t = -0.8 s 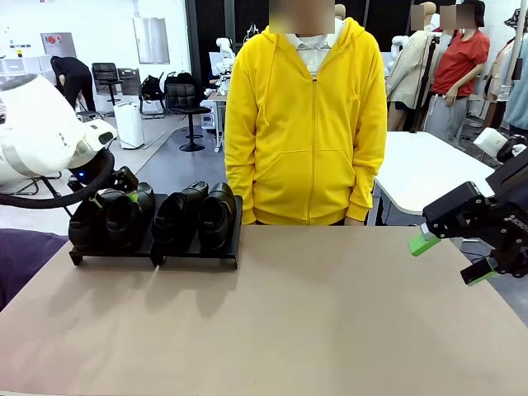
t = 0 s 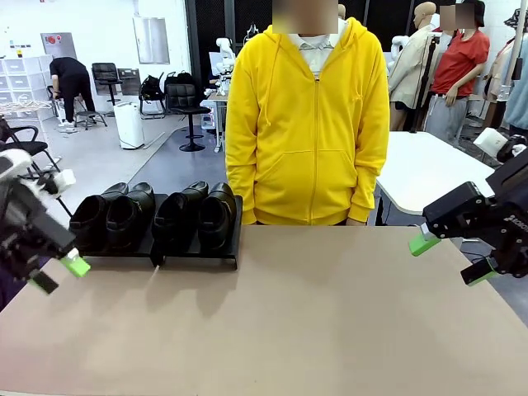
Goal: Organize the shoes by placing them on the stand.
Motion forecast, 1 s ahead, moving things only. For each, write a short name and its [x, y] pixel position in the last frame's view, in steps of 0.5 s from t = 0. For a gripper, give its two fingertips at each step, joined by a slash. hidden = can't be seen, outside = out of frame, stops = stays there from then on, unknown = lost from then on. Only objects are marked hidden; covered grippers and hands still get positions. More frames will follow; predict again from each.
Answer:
robot's left gripper: [83, 272]/[57, 286] [89, 264]/[63, 278] [88, 263]/[62, 277]

